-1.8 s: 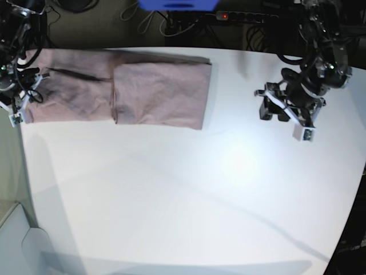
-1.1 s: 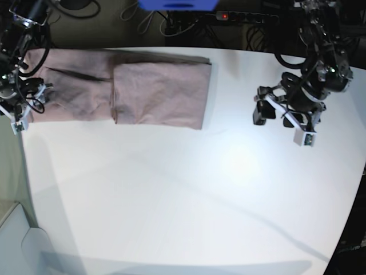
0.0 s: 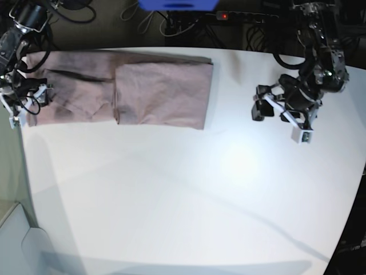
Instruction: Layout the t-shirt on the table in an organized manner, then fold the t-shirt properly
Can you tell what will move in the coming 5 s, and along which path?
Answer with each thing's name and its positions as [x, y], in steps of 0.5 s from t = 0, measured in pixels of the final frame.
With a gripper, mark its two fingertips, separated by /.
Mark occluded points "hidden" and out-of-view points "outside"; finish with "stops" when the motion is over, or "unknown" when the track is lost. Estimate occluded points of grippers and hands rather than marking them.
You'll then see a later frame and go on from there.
robot's left gripper: [280, 120]/[255, 117] [280, 120]/[255, 117] [280, 120]/[255, 118] [280, 120]/[255, 118] [282, 120]/[257, 117] [273, 100]/[253, 101] [253, 98]/[251, 98] [230, 107]/[230, 107] [231, 106]/[231, 106] stops
robot's right gripper: [48, 100]/[31, 101] [37, 102]/[19, 104] [38, 97]/[20, 99] [45, 91]/[28, 93] [48, 94]/[31, 94] [45, 96]/[43, 96] [46, 103]/[45, 103] [58, 107]/[56, 108] [48, 90]/[47, 90] [47, 88]/[32, 90] [46, 89]/[28, 91]

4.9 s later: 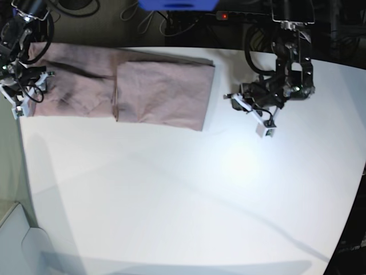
mauve t-shirt: [120, 86] [118, 87] [117, 88] [118, 89] [124, 89] [137, 91] [151, 92] [162, 93] [172, 94] [180, 92] [181, 90]
robot's left gripper: [234, 106]/[234, 106] [234, 107]/[234, 107] [234, 107]/[234, 107] [234, 107]/[234, 107] [237, 108]/[237, 108] [237, 106]/[237, 106] [253, 105]/[253, 105] [239, 94]/[239, 94] [231, 97]/[231, 97] [232, 97]/[232, 97] [234, 101]/[234, 101]
robot's right gripper: [45, 88]/[30, 91] [43, 91]/[26, 92] [45, 93]/[29, 92] [53, 95]/[50, 95] [50, 90]/[48, 90] [57, 110]/[55, 111] [117, 110]/[114, 112] [152, 109]/[149, 111] [180, 107]/[178, 109] [209, 101]/[206, 103] [207, 89]/[205, 92]

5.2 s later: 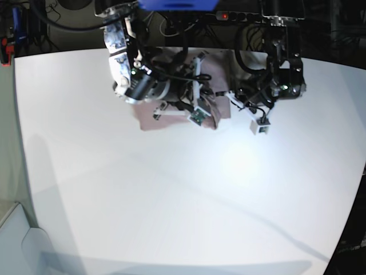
mauve t-shirt: [181, 89] [181, 87] [181, 87] [181, 87] [182, 87] [184, 85] [184, 85] [184, 85] [182, 85] [173, 85] [173, 83]
robot's left gripper: [234, 100]/[234, 100] [234, 101]/[234, 101] [240, 107]/[240, 107] [279, 111]/[279, 111] [286, 105]/[286, 105] [284, 85]/[284, 85] [280, 78]/[257, 74] [260, 82]/[238, 81] [244, 87]/[224, 88] [213, 95]/[204, 95] [211, 94]/[209, 93]
robot's right gripper: [207, 93]/[205, 95] [226, 75]/[218, 89] [185, 108]/[170, 123] [144, 107]/[133, 116] [197, 50]/[196, 51] [160, 80]/[160, 81] [151, 86]/[151, 87] [152, 86]/[151, 86] [151, 86]/[150, 87] [147, 89]/[146, 90] [147, 89]/[146, 90]

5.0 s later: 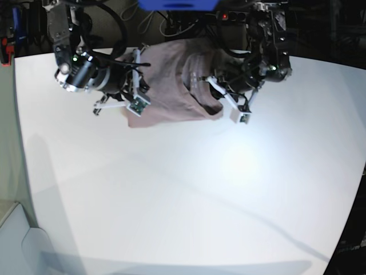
mauve t-shirt: [173, 83] [192, 95] [179, 101] [166, 107] [153, 112] stops
robot's left gripper: [211, 94]/[209, 93] [220, 127]/[218, 126] [162, 152]/[161, 149] [146, 150]/[146, 148] [144, 152]/[143, 148] [133, 191]/[126, 165] [248, 199]/[235, 188] [321, 132]/[321, 132] [348, 92]/[347, 92] [355, 85]/[354, 85] [349, 97]/[349, 97]
robot's right gripper: [147, 89]/[146, 90] [77, 119]/[76, 120] [23, 99]/[22, 99] [18, 84]/[17, 84] [19, 84]/[18, 84] [20, 85]/[20, 85] [45, 102]/[44, 102] [114, 129]/[114, 129] [124, 147]/[123, 147] [87, 168]/[87, 168] [95, 108]/[95, 109]

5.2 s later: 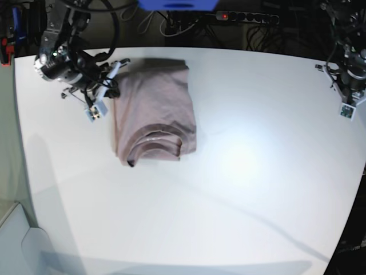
robot's left gripper: [343, 97]/[343, 97] [342, 92]/[342, 92] [342, 93]/[342, 93] [342, 92]/[342, 92] [339, 90]/[339, 90] [284, 53]/[284, 53] [230, 6]/[230, 6] [202, 2]/[202, 2] [224, 12]/[223, 12] [230, 14]/[230, 14] [230, 14]/[230, 14]
robot's right gripper: [117, 94]/[117, 95] [103, 105]/[102, 106] [157, 97]/[156, 97] [149, 82]/[149, 82] [142, 80]/[141, 81] [108, 44]/[108, 45] outside outside outside outside outside

